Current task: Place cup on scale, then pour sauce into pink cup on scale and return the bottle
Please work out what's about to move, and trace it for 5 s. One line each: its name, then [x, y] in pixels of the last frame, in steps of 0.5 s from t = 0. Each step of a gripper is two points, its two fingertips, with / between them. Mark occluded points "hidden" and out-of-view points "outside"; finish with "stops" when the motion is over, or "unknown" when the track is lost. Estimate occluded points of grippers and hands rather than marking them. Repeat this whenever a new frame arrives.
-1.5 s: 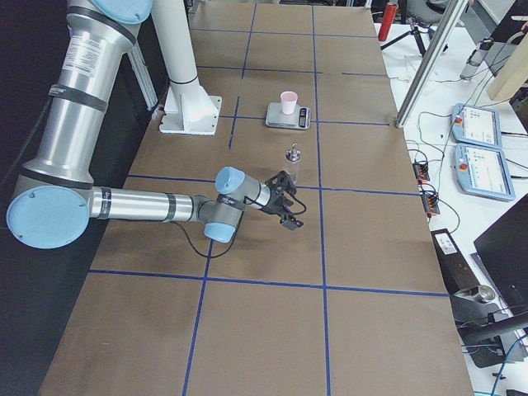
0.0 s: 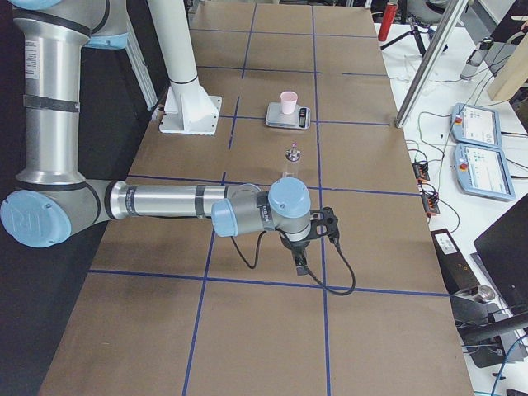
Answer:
robot's right gripper: [297, 239]/[303, 267] [267, 262]/[270, 291] [266, 271]/[269, 301] [267, 270]/[269, 299] [267, 269]/[270, 299] stops

